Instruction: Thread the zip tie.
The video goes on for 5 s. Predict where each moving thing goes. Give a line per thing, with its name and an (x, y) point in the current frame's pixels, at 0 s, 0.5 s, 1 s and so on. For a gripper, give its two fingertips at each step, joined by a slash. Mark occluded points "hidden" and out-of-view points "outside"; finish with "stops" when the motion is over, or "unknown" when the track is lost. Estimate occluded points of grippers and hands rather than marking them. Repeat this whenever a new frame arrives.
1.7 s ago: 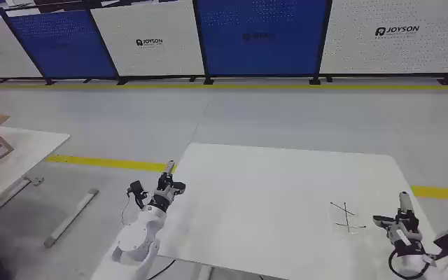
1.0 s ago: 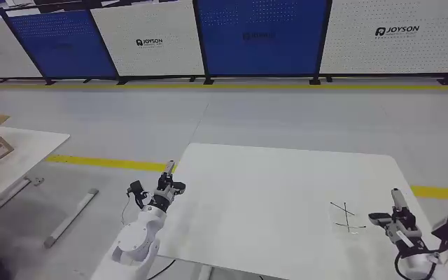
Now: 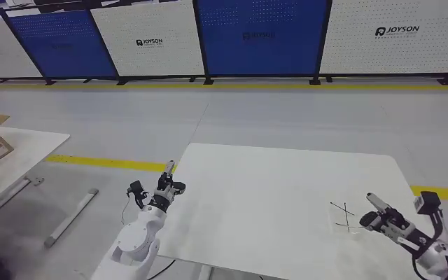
robot's right gripper: (369, 195)/(362, 218) (365, 194)/(360, 215) (353, 206)/(354, 219) (348, 205)/(351, 219) (335, 209)/(344, 223) (334, 207)/(339, 224) (334, 207)/(339, 224) (333, 214)/(345, 236) (355, 214)/(366, 235) (363, 220)/(378, 242) (361, 210)/(383, 232)

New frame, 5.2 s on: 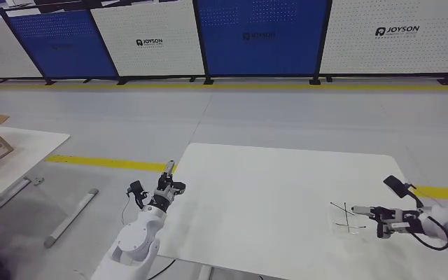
black zip tie: (351, 226) (351, 226) (351, 226) (351, 226) (350, 227) (349, 227) (351, 222) (352, 217) (349, 212) (329, 207) (321, 206)
robot's right gripper: (353, 209)/(377, 231) (350, 209)/(376, 232) (348, 211)/(373, 234) (353, 220)/(370, 235) (357, 221)/(369, 232) (362, 226)/(364, 228) (364, 225)/(364, 225) (367, 216)/(368, 216) (366, 215)/(366, 215) (338, 205)/(338, 205) (336, 204)/(336, 205)

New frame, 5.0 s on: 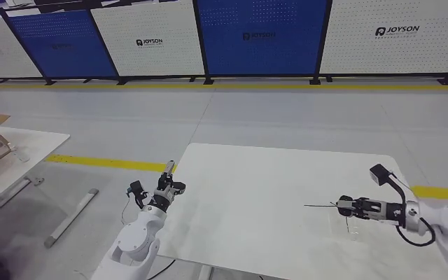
black zip tie: (321, 206) (307, 190) (307, 190) (294, 191) (288, 188) (287, 186) (283, 183) (277, 182) (271, 180) stops
robot's left gripper: (180, 183)/(171, 159) (180, 183)/(171, 159) (180, 183)/(171, 159) (180, 183)/(171, 159) (180, 183)/(171, 159) (180, 183)/(171, 159) (186, 189)/(179, 161) (201, 202)/(193, 170) stops
robot's right gripper: (336, 204)/(336, 205) (318, 188)/(319, 188) (318, 189)/(318, 189) (300, 188)/(300, 188) (299, 188)/(299, 188) (297, 184)/(297, 184) (294, 179)/(295, 178) (285, 180)/(286, 180) (283, 178)/(283, 177) (279, 178)/(279, 178) (275, 183)/(275, 182)

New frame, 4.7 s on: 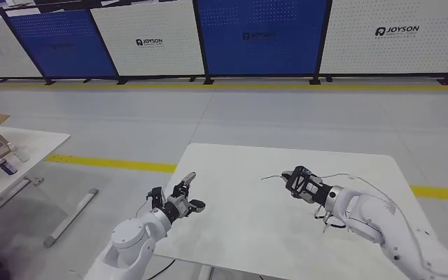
black zip tie: (274, 176) (271, 180) (268, 184) (266, 188) (264, 192) (262, 194) (259, 197) stops
robot's left gripper: (201, 202)/(193, 170) (201, 202)/(193, 170) (201, 202)/(193, 170) (202, 202)/(193, 170) (227, 211)/(219, 176) (232, 218)/(220, 181) (242, 222)/(228, 183) (253, 215)/(239, 178) (256, 210)/(238, 174) (258, 201)/(249, 183) (257, 199)/(253, 189)
robot's right gripper: (281, 176)/(281, 175) (274, 184)/(275, 183) (276, 183)/(276, 183) (271, 192)/(271, 192) (271, 192)/(271, 192) (266, 198)/(266, 197) stops

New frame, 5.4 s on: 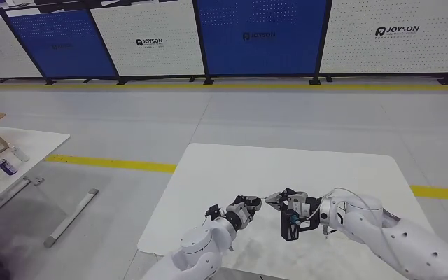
black zip tie: (258, 198) (255, 197) (256, 202) (258, 203) (259, 202) (256, 196) (253, 189) (252, 188) (251, 197) stops
robot's left gripper: (256, 196)/(256, 194) (255, 194)/(255, 194) (255, 197)/(255, 196) (256, 197)/(256, 196) (260, 198)/(260, 198) (252, 181)/(252, 180) (252, 181)/(252, 180) (252, 181)/(252, 181) (252, 193)/(252, 193) (251, 195)/(252, 195) (253, 197)/(254, 197)
robot's right gripper: (265, 199)/(265, 198) (265, 203)/(266, 193) (281, 226)/(291, 181) (281, 226)/(291, 181) (281, 226)/(291, 181) (281, 226)/(291, 181) (291, 219)/(309, 176) (302, 219)/(324, 178) stops

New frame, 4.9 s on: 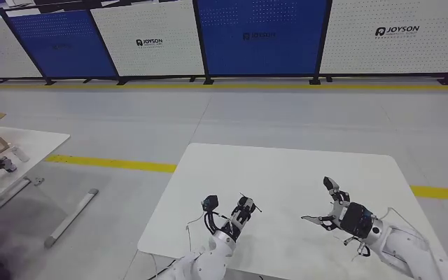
black zip tie: (251, 202) (248, 185) (251, 189) (247, 184) (242, 178) (244, 184) (247, 194) (250, 201) (252, 202) (255, 203) (256, 204)
robot's left gripper: (252, 198)/(252, 197) (247, 181)/(247, 181) (251, 184)/(251, 183) (237, 165)/(237, 165) (239, 169)/(239, 169) (244, 186)/(244, 186) (246, 192)/(246, 192) (251, 196)/(252, 196) (257, 199)/(257, 199) stops

